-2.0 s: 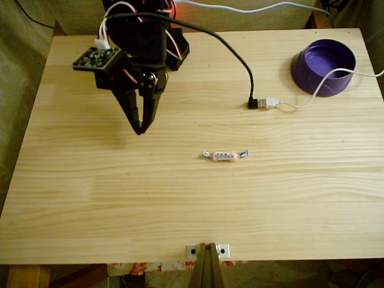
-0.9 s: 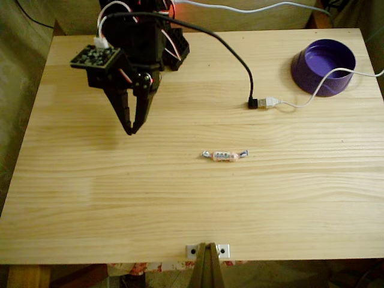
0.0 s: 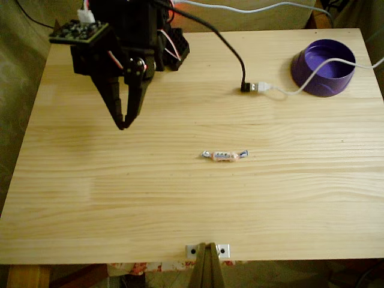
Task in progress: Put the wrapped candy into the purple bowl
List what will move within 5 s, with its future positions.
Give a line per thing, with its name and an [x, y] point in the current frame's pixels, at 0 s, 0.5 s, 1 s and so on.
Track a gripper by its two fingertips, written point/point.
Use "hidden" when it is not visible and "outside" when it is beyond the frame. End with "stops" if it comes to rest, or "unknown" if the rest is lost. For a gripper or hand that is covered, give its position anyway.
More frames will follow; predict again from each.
wrapped candy: [224, 156] [224, 156] [224, 156] [224, 156] [224, 156] [224, 156] [224, 156] [224, 158] [228, 167] [256, 167] [307, 127]
gripper: [136, 133]/[136, 133] [163, 139]/[163, 139] [193, 134]/[193, 134] [212, 145]/[212, 145] [225, 141]/[220, 162] [227, 150]/[223, 172] [224, 157]/[220, 179] [221, 160]/[216, 182] [222, 161]/[219, 169] [230, 165]/[225, 173] [314, 141]/[307, 152]

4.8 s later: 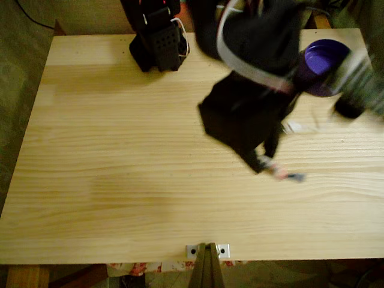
wrapped candy: [272, 167] [358, 67] [369, 28] [342, 43] [333, 51] [328, 58] [325, 66] [325, 70] stops
gripper: [266, 167]/[259, 176] [379, 73]/[377, 84] [380, 29]/[382, 38] [341, 45]/[342, 53] [331, 55]/[332, 62] [324, 60]/[325, 67] [333, 54]/[335, 62] [323, 92]/[323, 93] [218, 162]/[218, 162] [135, 169]/[135, 169] [134, 148]/[134, 148]

